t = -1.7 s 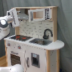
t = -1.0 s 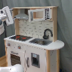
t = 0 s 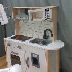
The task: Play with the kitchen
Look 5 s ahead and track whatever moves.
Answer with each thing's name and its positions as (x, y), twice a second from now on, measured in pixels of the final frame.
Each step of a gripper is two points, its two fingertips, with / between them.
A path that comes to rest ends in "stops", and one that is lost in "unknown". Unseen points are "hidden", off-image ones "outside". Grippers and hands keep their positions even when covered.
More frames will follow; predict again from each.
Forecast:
gripper: (9, 8)/(11, 16) (11, 8)/(13, 16) (13, 8)/(15, 16) (15, 9)/(17, 18) (19, 10)/(20, 19) (26, 11)/(26, 20) (29, 12)/(29, 21) (30, 17)/(30, 17) (32, 16)/(32, 16) (34, 15)/(34, 15) (37, 15)/(37, 15)

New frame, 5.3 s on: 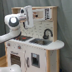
white toy microwave door: (40, 15) (39, 15) (39, 15) (39, 14) (39, 14) (39, 14) (40, 14) (41, 13) stops
gripper: (38, 16)/(38, 16) (36, 16)/(36, 16) (34, 15)/(34, 15) (34, 15)/(34, 15) (34, 15)/(34, 15) (34, 14)/(34, 14) (33, 14)/(33, 14) (33, 13)/(33, 13) (29, 10)/(29, 10) (24, 11)/(24, 11) (22, 8)/(24, 15)

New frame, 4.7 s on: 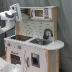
gripper: (24, 11)/(24, 11) (21, 8)/(23, 15) (14, 11)/(17, 17) (8, 15)/(11, 21) (3, 18)/(6, 24) (2, 23)/(6, 29) (3, 28)/(8, 33) (3, 31)/(8, 36) (4, 35)/(8, 40) (6, 38)/(10, 43) (9, 39)/(12, 45)

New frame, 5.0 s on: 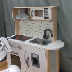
gripper: (9, 39)/(12, 45) (11, 40)/(13, 46) (12, 43)/(14, 49) (17, 44)/(19, 50) (18, 44)/(20, 50) (19, 47)/(19, 47) stops

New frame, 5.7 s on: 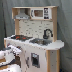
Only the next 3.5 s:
gripper: (20, 48)/(20, 48) (20, 48)/(20, 48) (20, 48)/(20, 48) (20, 47)/(20, 47) (17, 47)/(21, 47) (17, 47)/(21, 48) (17, 46)/(21, 48) (16, 45)/(20, 47)

